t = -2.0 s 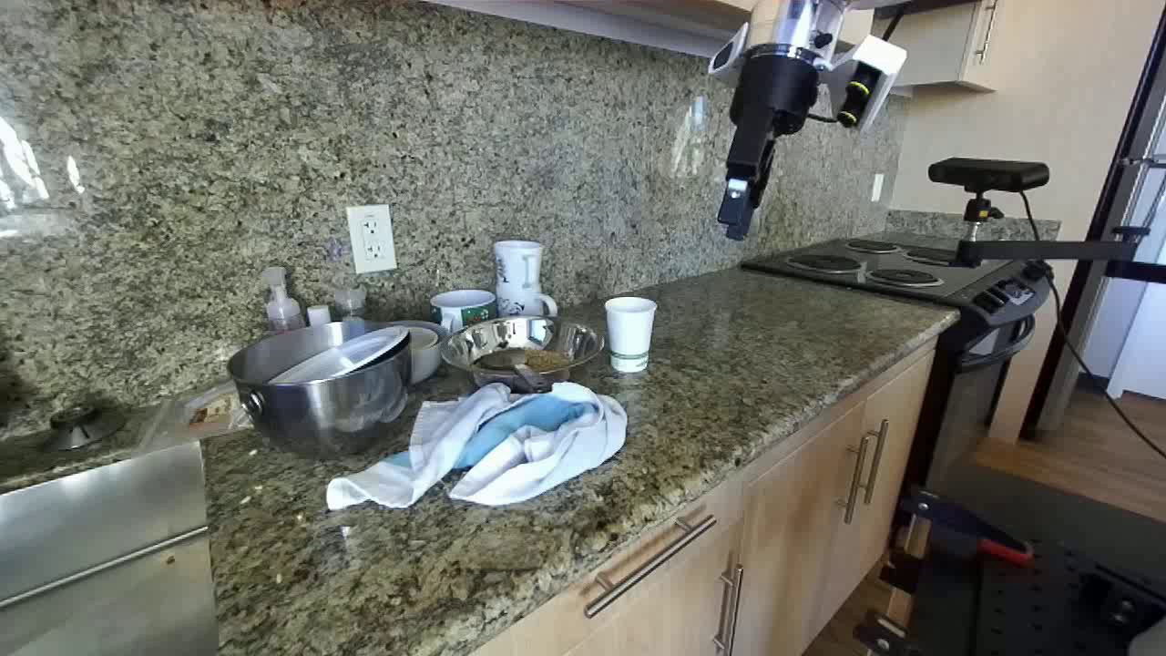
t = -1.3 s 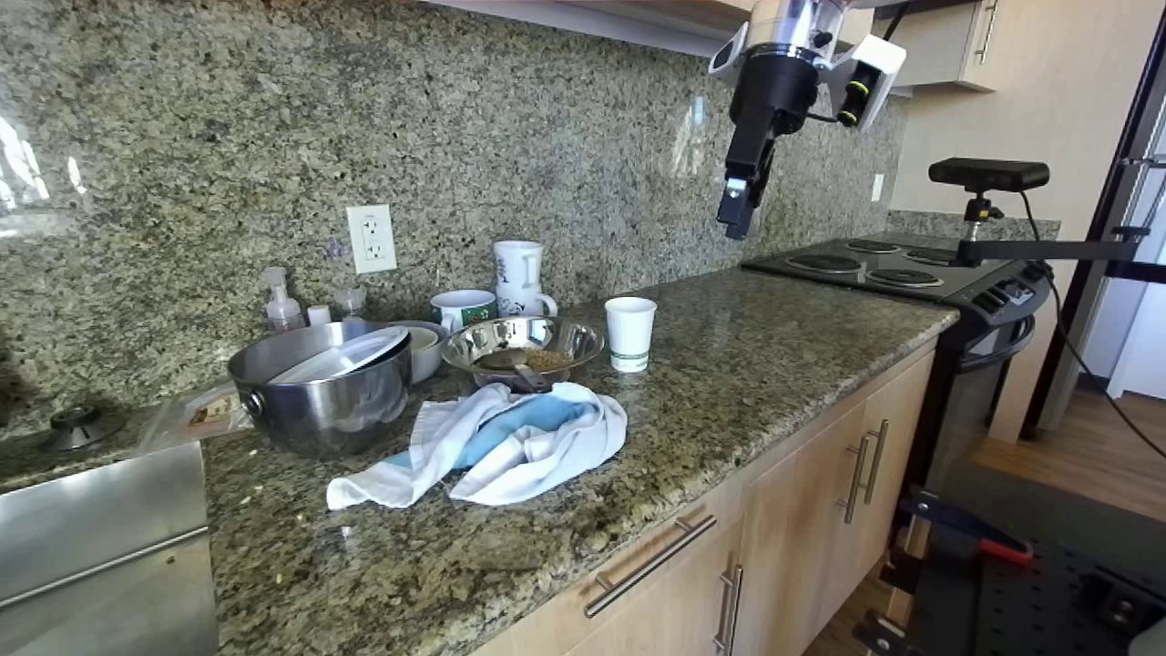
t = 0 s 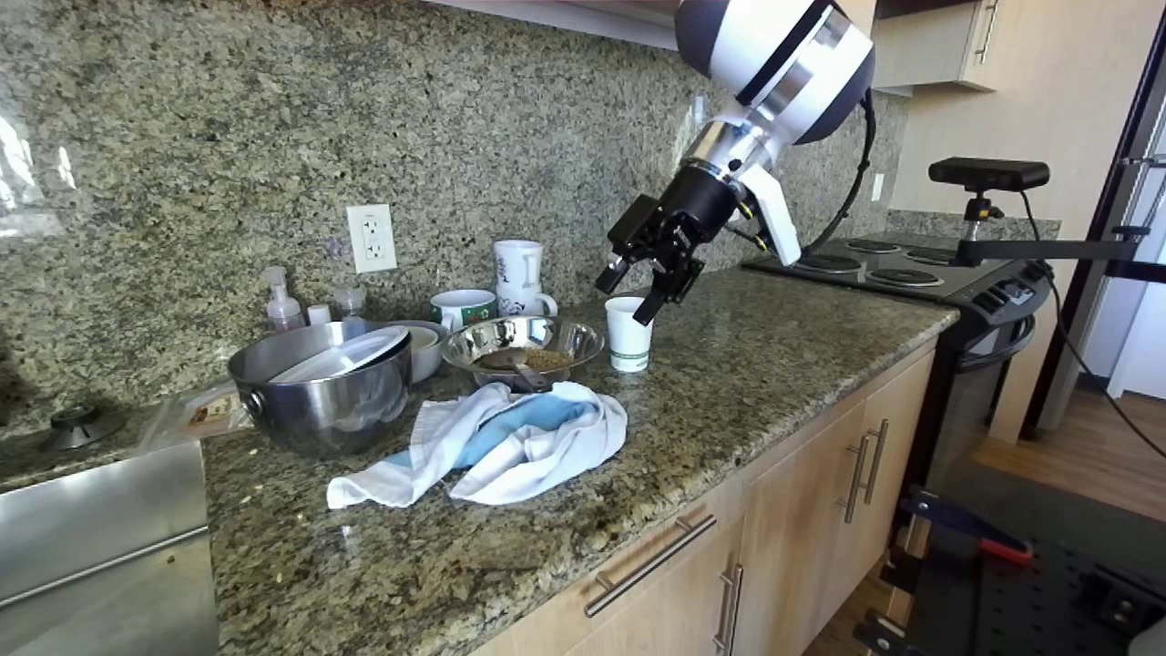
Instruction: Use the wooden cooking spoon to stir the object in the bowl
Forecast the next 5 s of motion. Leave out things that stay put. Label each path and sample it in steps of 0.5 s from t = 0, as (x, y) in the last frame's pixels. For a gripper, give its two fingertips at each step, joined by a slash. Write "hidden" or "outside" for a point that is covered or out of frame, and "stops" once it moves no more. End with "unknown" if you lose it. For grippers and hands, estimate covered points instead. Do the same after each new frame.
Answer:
wooden cooking spoon: (517, 372) (517, 372) (517, 372) (517, 372) (517, 372) (517, 372) (517, 372) (517, 372) (511, 366) (497, 348) (497, 345)
gripper: (640, 322)/(607, 294) (611, 347)/(574, 315) (584, 370)/(546, 336) (571, 381)/(532, 346) (558, 382)/(521, 344) (549, 387)/(513, 345) (540, 387)/(505, 344) (534, 391)/(500, 347) (520, 387)/(503, 366) (520, 378)/(517, 375) (520, 375)/(518, 372)

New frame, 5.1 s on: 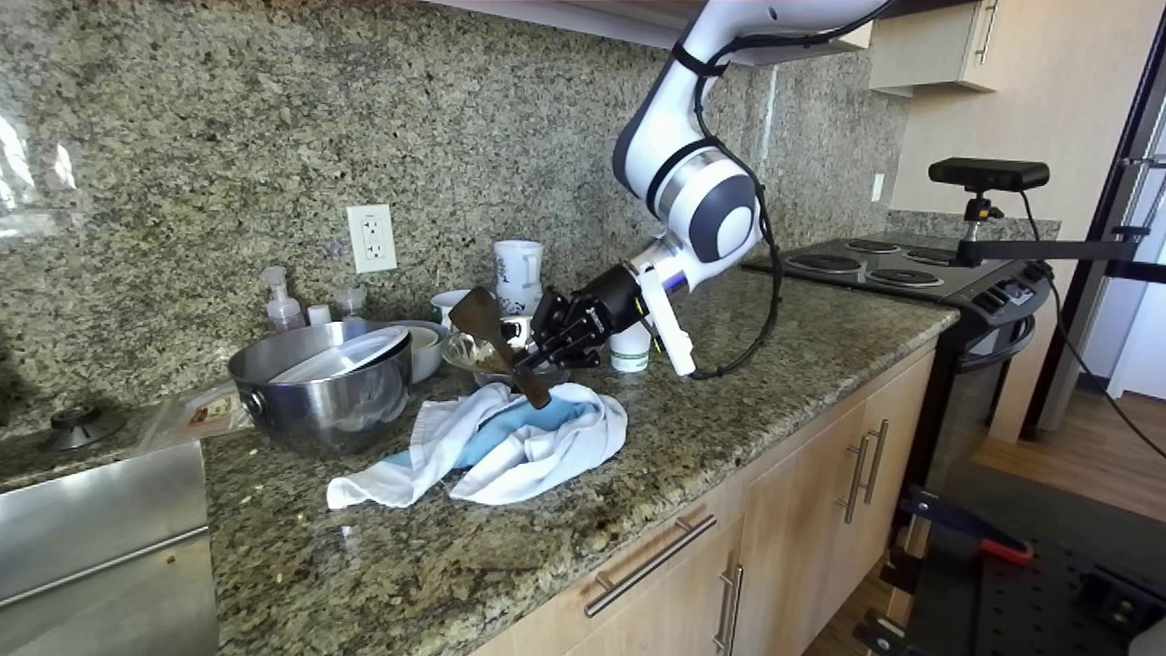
wooden cooking spoon: (497, 344) (509, 331) (515, 332) (519, 329) (519, 332) (520, 358) (527, 368) (540, 312) (547, 292) (554, 284) (565, 282)
gripper: (520, 373)/(518, 370) (529, 349)/(527, 346) (536, 345)/(533, 341) (541, 339)/(538, 336) (542, 343)/(539, 339) (543, 394)/(540, 391) (546, 392)/(542, 388) (572, 302)/(568, 298) (582, 214)/(578, 210) (590, 239)/(585, 235) (592, 236)/(587, 233)

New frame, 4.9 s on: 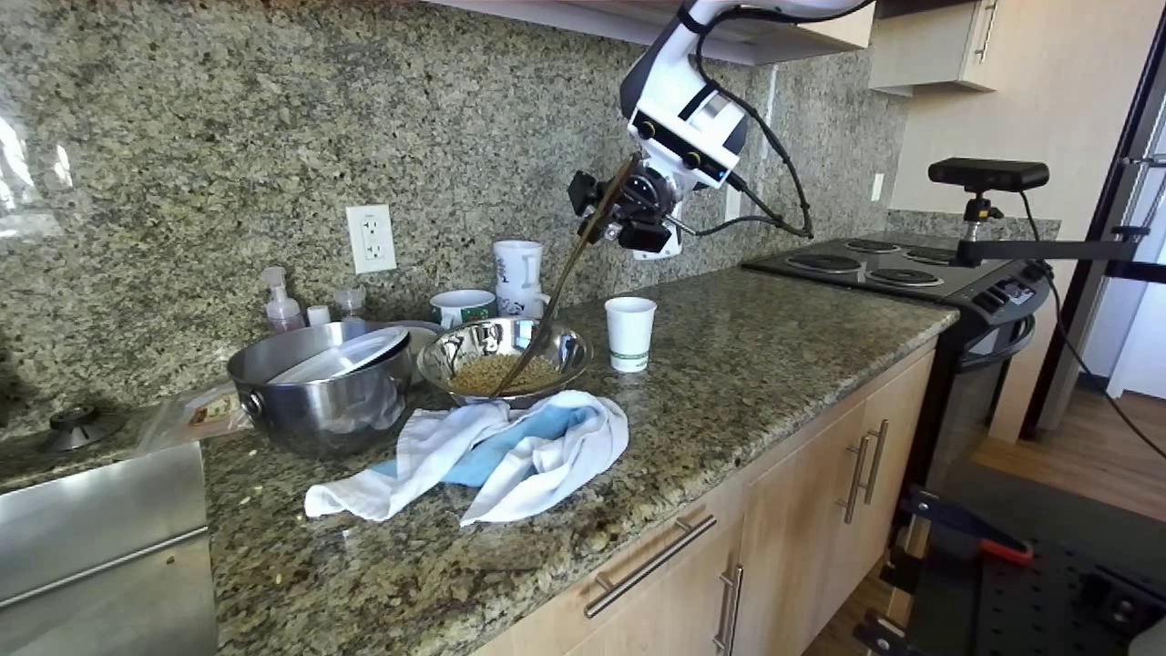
wooden cooking spoon: (563, 282) (575, 275) (572, 263) (571, 256) (566, 260) (534, 269) (510, 284) (499, 294) (495, 292) (491, 290) (507, 286)
gripper: (591, 238)/(586, 234) (598, 225)/(593, 222) (590, 215)/(585, 212) (591, 204)/(586, 202) (585, 212)/(580, 209) (550, 224)/(546, 221) (517, 253)/(513, 250) (501, 260)/(498, 257) (495, 254)/(492, 252) (489, 253)/(486, 250) (507, 244)/(503, 243)

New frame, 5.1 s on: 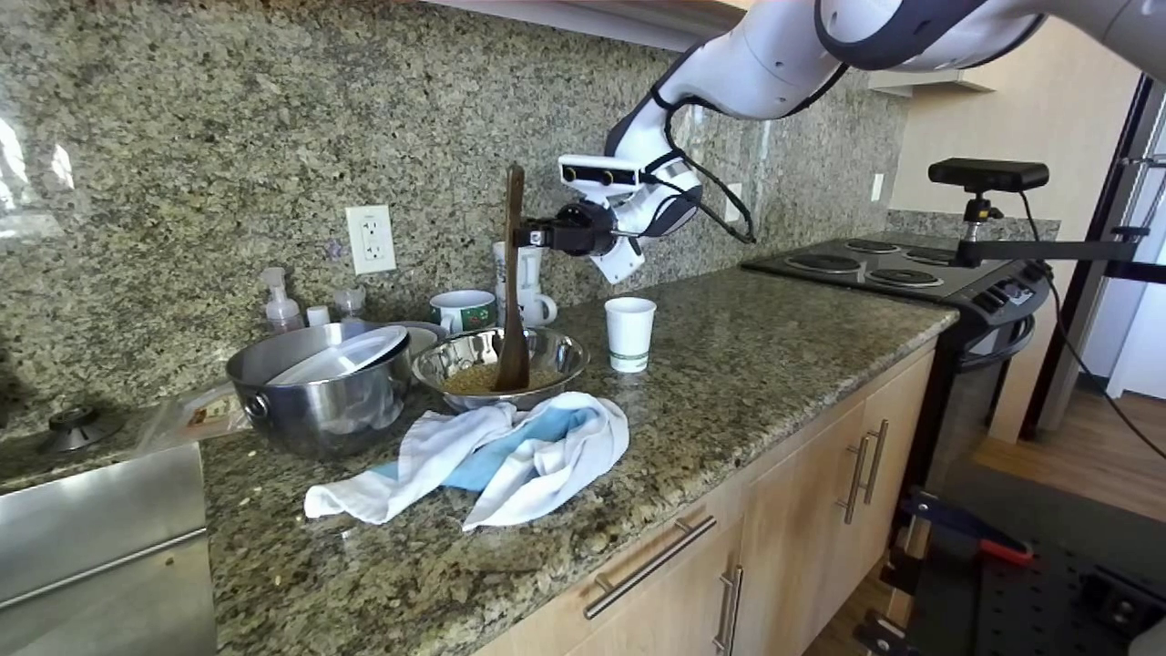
wooden cooking spoon: (512, 284) (515, 288) (501, 292) (492, 293) (496, 289) (513, 289) (503, 294) (493, 295) (487, 294) (486, 300) (486, 321)
gripper: (512, 242)/(509, 241) (508, 242)/(505, 242) (484, 243)/(481, 243) (477, 246)/(474, 245) (489, 244)/(486, 243) (506, 244)/(502, 244) (484, 247)/(481, 247) (468, 249)/(465, 248) (471, 247)/(468, 247) (470, 253)/(467, 251) (462, 269)/(458, 267)

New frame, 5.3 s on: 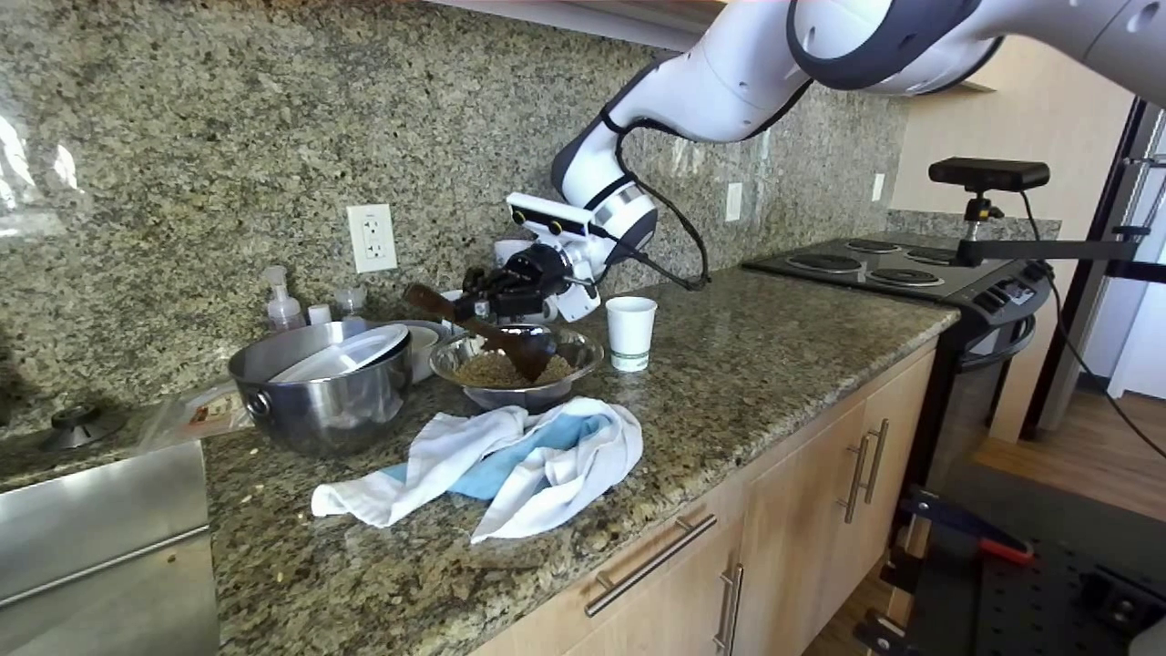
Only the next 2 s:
wooden cooking spoon: (486, 335) (499, 379) stops
gripper: (456, 319)/(453, 317) (467, 355)/(454, 350) (493, 360)/(452, 343) (512, 329)/(460, 314) (521, 299)/(470, 298)

